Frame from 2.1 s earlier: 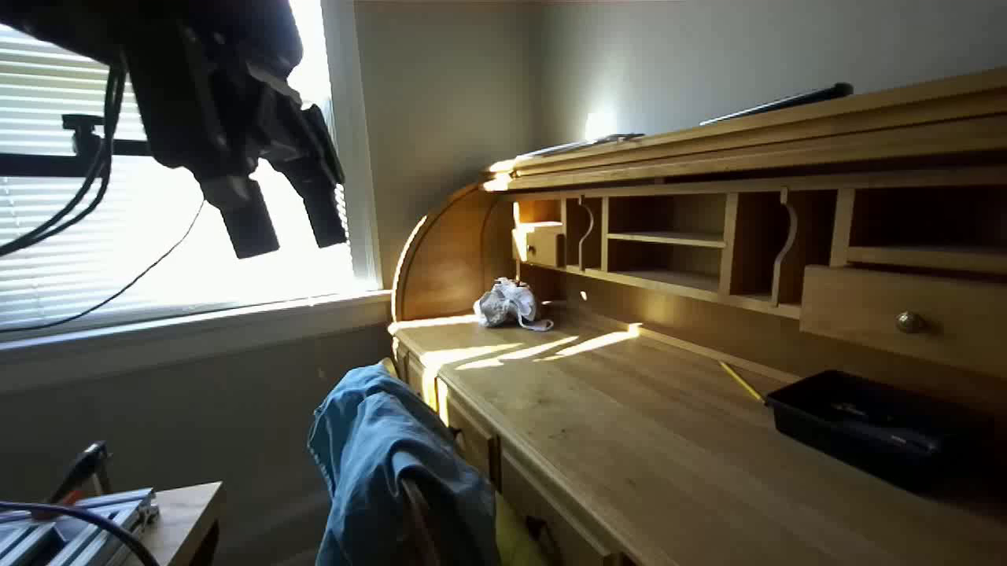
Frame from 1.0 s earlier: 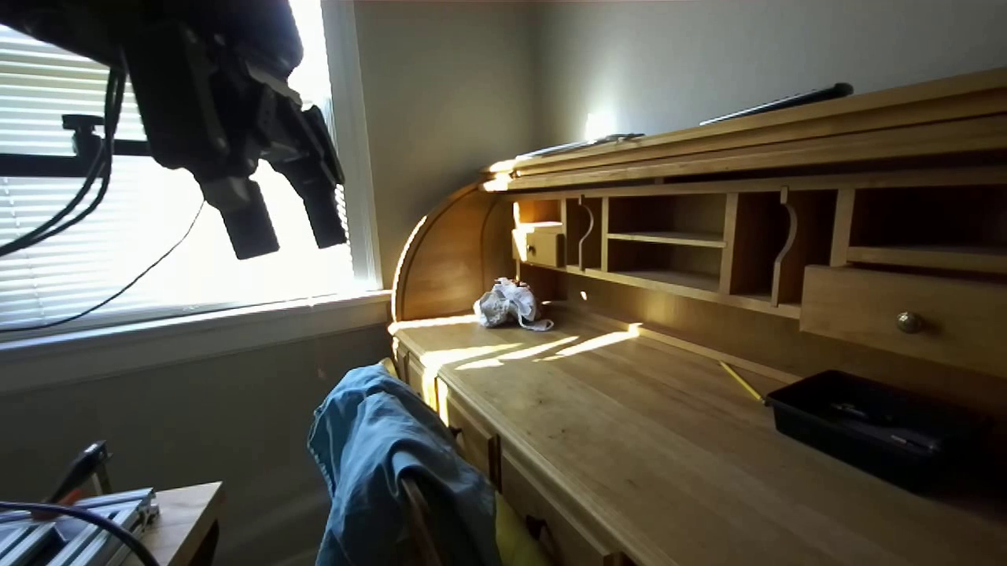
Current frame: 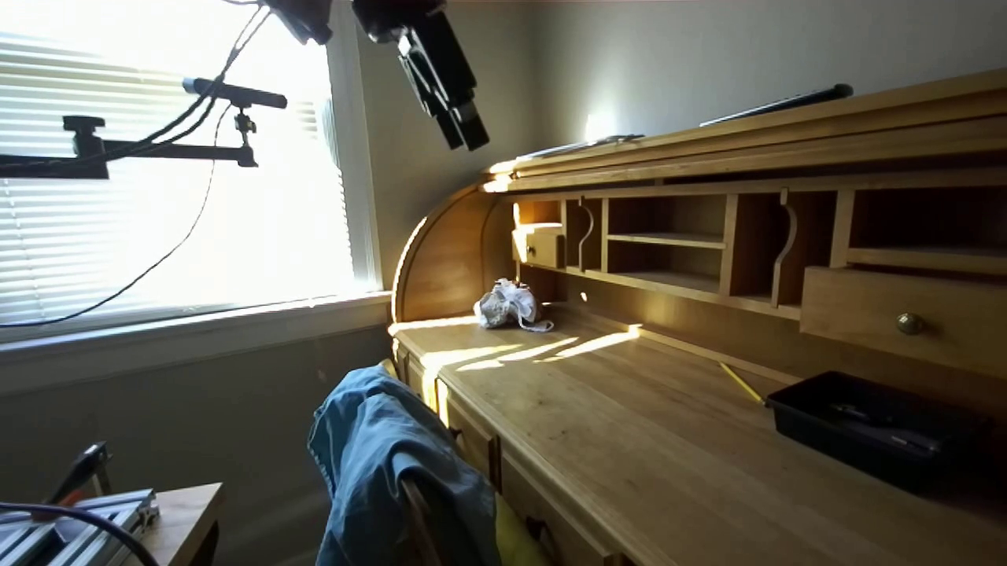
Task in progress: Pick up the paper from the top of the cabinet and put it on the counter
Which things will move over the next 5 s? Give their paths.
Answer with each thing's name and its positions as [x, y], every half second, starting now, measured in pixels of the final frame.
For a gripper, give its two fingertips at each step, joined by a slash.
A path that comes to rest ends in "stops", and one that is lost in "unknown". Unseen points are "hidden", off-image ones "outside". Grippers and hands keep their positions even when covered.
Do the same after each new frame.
gripper: [479, 146]/[461, 146] [539, 100]/[500, 95] [567, 95]/[524, 91] [572, 99]/[531, 94] [613, 107]/[572, 100] [627, 94]/[586, 88] [645, 108]/[605, 98] [636, 121]/[600, 108] [638, 121]/[603, 108] [644, 122]/[609, 108] [647, 130]/[613, 114]

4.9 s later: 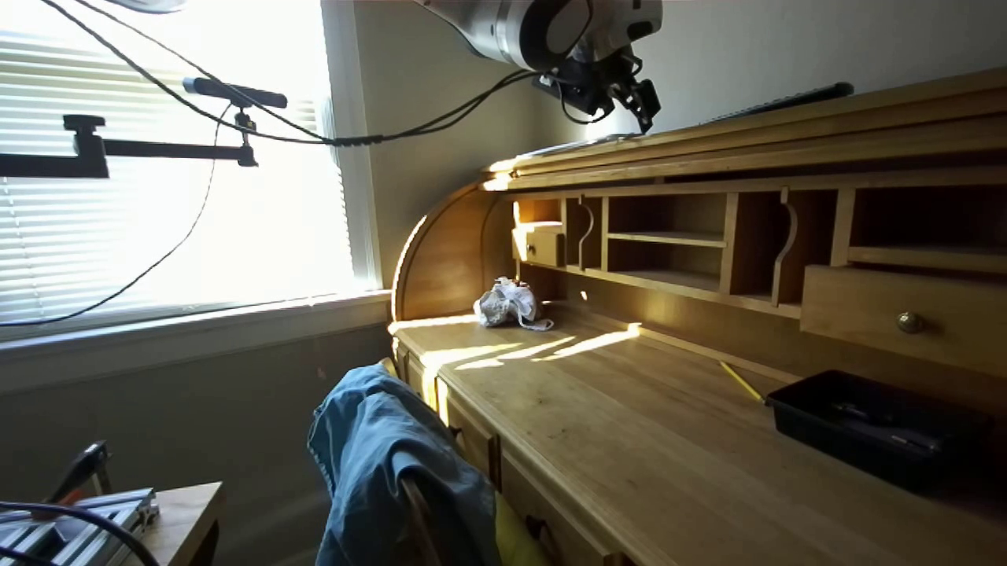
white sheet of paper: [595, 141] [595, 141] [595, 141] [595, 141] [595, 141] [598, 140] [606, 137] [614, 134] [617, 127] [601, 111] [571, 95]
white plastic clothes hanger: [566, 146] [566, 146] [566, 146] [566, 146] [566, 146] [566, 146] [566, 146] [566, 146] [564, 146] [552, 152] [542, 194]
gripper: [647, 129]/[612, 113] [645, 134]/[612, 117] [641, 129]/[608, 112] [646, 131]/[613, 113] [645, 132]/[611, 115] [641, 134]/[619, 122] [633, 135]/[629, 133] [633, 121]/[633, 121] [635, 95]/[634, 94] [605, 56]/[605, 56] [613, 31]/[612, 31]

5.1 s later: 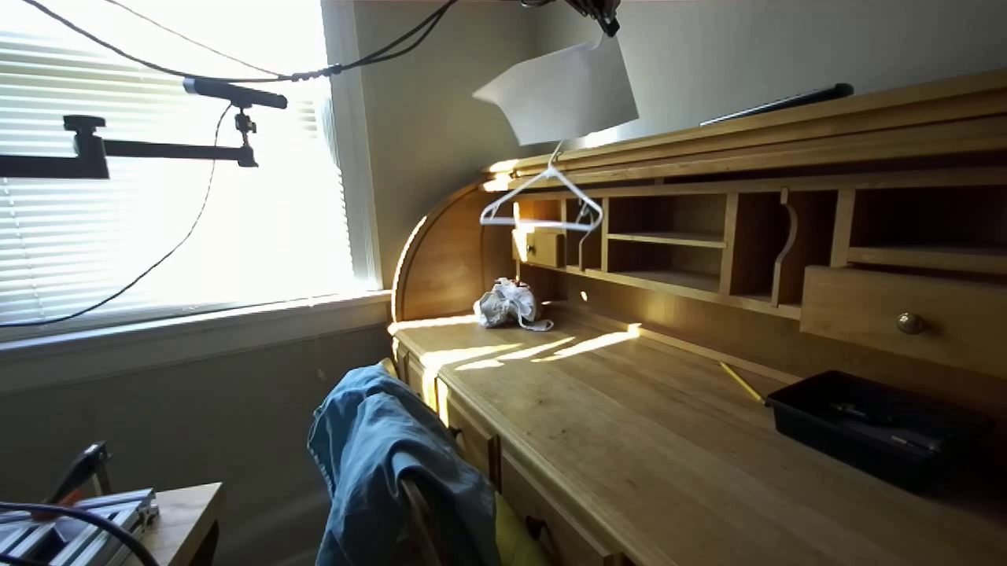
white sheet of paper: [566, 93] [593, 125] [591, 160] [587, 195] [587, 229] [609, 264] [590, 256] [586, 353] [624, 471] [695, 520] [749, 522]
white plastic clothes hanger: [541, 200] [531, 346] [530, 355] stops
gripper: [615, 30]/[615, 30] [627, 38]/[627, 38] [630, 49]/[630, 49] [611, 68]/[611, 68] [631, 106]/[630, 107] [626, 114]/[626, 114] [658, 105]/[657, 105] [652, 111]/[651, 111] [702, 234]/[701, 235] [701, 283]/[700, 283] [756, 274]/[755, 274]

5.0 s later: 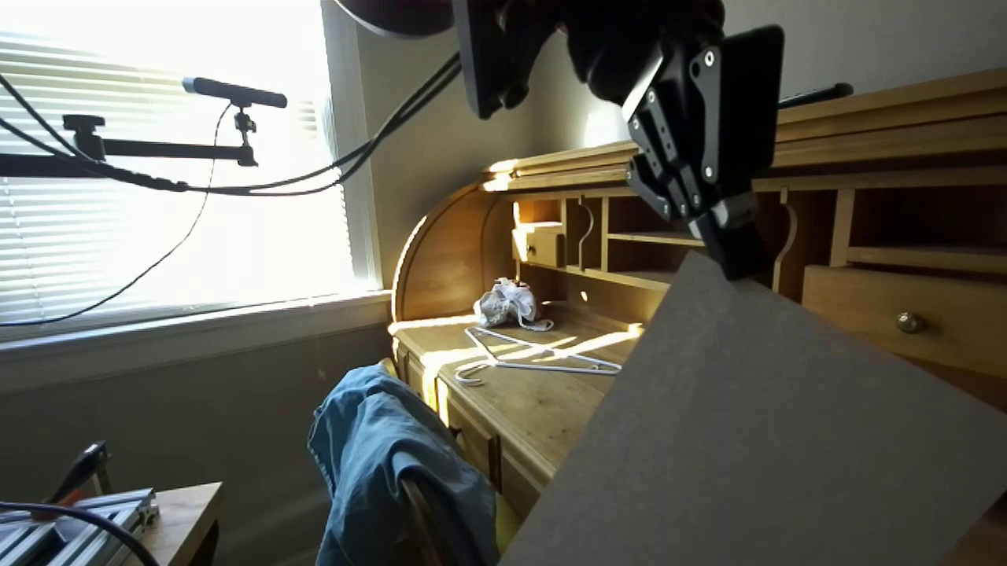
white sheet of paper: [749, 522] [782, 553] hidden hidden [724, 558] hidden hidden hidden hidden hidden hidden
gripper: [756, 274]/[755, 274] [780, 399]/[779, 399] outside outside [800, 460]/[800, 459] outside outside outside outside outside outside

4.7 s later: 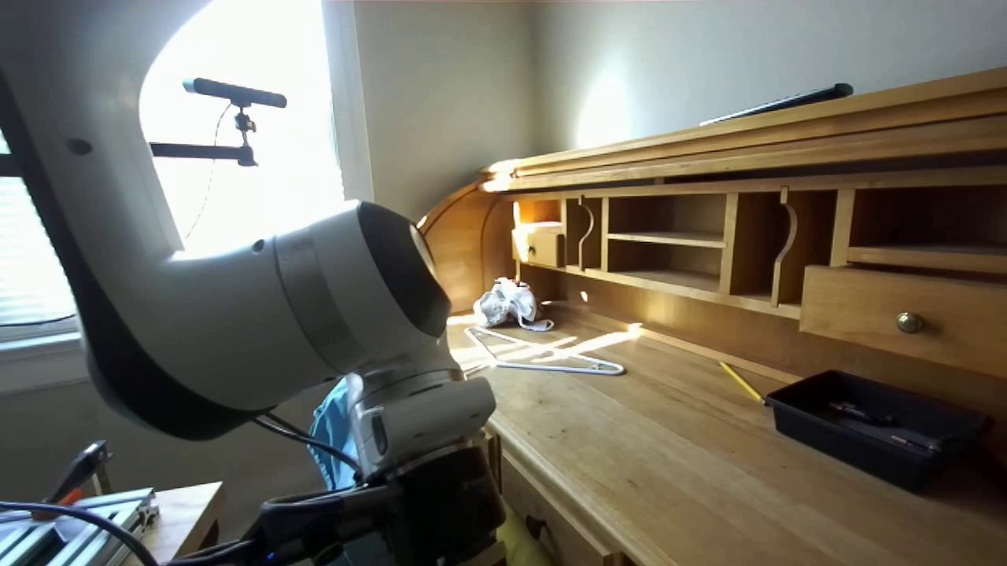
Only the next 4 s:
gripper: outside outside outside outside outside outside outside outside outside/[373, 525]

